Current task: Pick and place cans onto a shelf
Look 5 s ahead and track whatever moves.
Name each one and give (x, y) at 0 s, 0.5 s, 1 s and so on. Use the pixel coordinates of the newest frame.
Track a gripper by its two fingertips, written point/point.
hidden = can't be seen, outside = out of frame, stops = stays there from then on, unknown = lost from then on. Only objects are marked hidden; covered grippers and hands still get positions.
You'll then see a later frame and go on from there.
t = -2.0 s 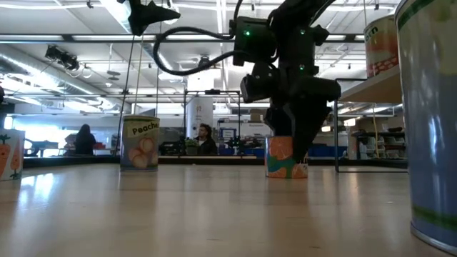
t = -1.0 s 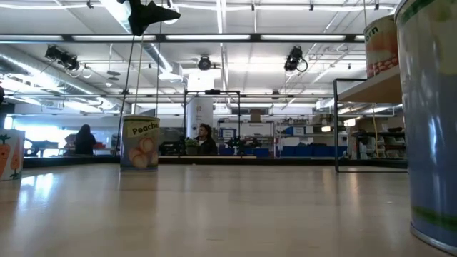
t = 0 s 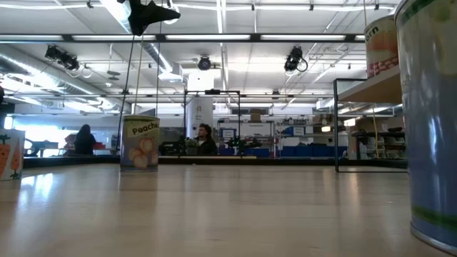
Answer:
peaches can: (139, 143) (139, 143) (139, 143) (139, 143) (139, 143) (139, 143) (139, 143) (139, 143) (148, 141) (168, 140) (187, 140)
robot's left gripper: (179, 15)/outside (179, 15)/outside (179, 15)/outside (179, 15)/outside outside outside (147, 63)/(152, 37) (108, 97)/(109, 91) (132, 124)/(117, 126) (181, 109)/(168, 102) (194, 107)/(190, 97)
robot's right gripper: outside outside outside outside outside outside (234, 3)/(237, 13) (234, 1)/(238, 12) (218, 9)/(224, 21) (225, 20)/(231, 32) (228, 32)/(229, 44)

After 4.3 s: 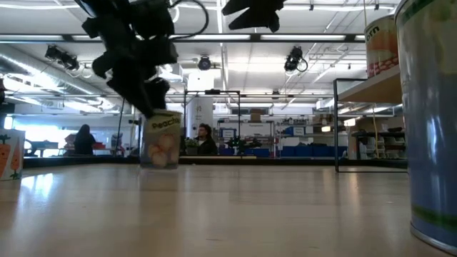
peaches can: (161, 139) (179, 140) (198, 141) (217, 141) (222, 142) (224, 143) (225, 143) (224, 125) hidden hidden hidden
robot's left gripper: (167, 120)/(152, 115) (188, 98)/(181, 88) (209, 110)/(209, 101) (218, 120)/(220, 114) (218, 119)/(219, 115) (198, 104)/(194, 99) (166, 90)/(164, 84) (174, 61)/(182, 37) outside outside outside
robot's right gripper: (223, 13)/(230, 27) (221, 27)/(225, 39) (241, 48)/(236, 60) (256, 78)/(250, 90) (237, 70)/(237, 81) (224, 91)/(226, 102) (221, 111)/(225, 118) (221, 128)/(224, 132) outside outside outside

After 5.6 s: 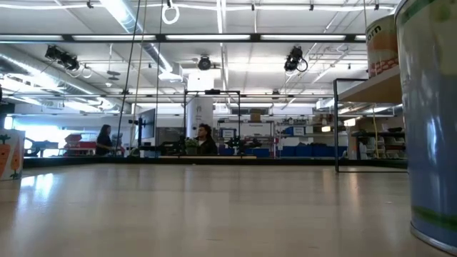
peaches can: (432, 124) (432, 124) (432, 124) (432, 124) (432, 124) (432, 124) (420, 123) hidden hidden hidden hidden
robot's right gripper: outside outside outside outside outside outside/(387, 26) outside/(372, 62) outside outside outside outside

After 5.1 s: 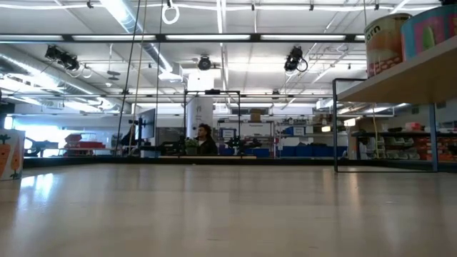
white carrot can: (10, 155) (10, 155) (10, 155) (10, 155) (10, 155) (10, 155) (10, 155) (10, 155) (70, 155) (130, 156) (154, 156)
robot's left gripper: outside outside outside outside outside outside (33, 50)/(20, 17) outside outside (91, 123)/(90, 122) (125, 84)/(124, 84)
robot's right gripper: outside outside outside outside outside outside outside outside outside outside outside/(210, 17)

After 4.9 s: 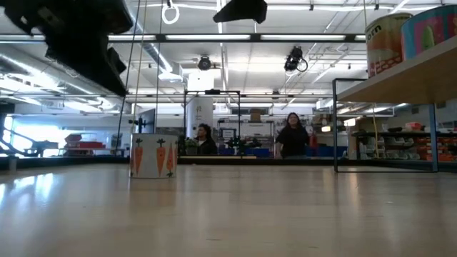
white carrot can: (154, 156) (154, 156) (154, 156) (153, 156) (158, 126) (169, 9) hidden hidden hidden hidden hidden
robot's left gripper: (126, 96)/(126, 96) (107, 54)/(102, 45) (114, 41)/(107, 20) (122, 35)/(118, 17) (122, 16)/outside outside stops
robot's right gripper: outside/(217, 20) (146, 16)/(163, 47) (137, 110)/(157, 122) (159, 145)/(175, 150) (146, 138)/(164, 144) outside outside outside outside outside outside/(353, 1)

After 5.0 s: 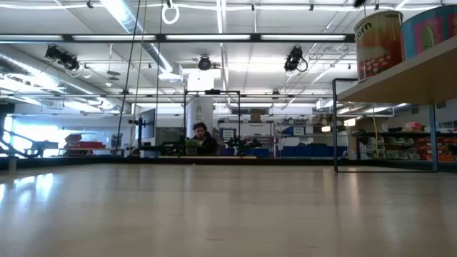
robot's right gripper: outside/(353, 1) (373, 20)/(388, 35) (374, 22)/(396, 37) outside/(369, 20) (388, 12)/(386, 19) (395, 38)/(395, 38) (412, 24)/(412, 24) (372, 28)/(372, 29) (379, 34)/(379, 34) (384, 22)/(384, 23) (422, 27)/(422, 27)

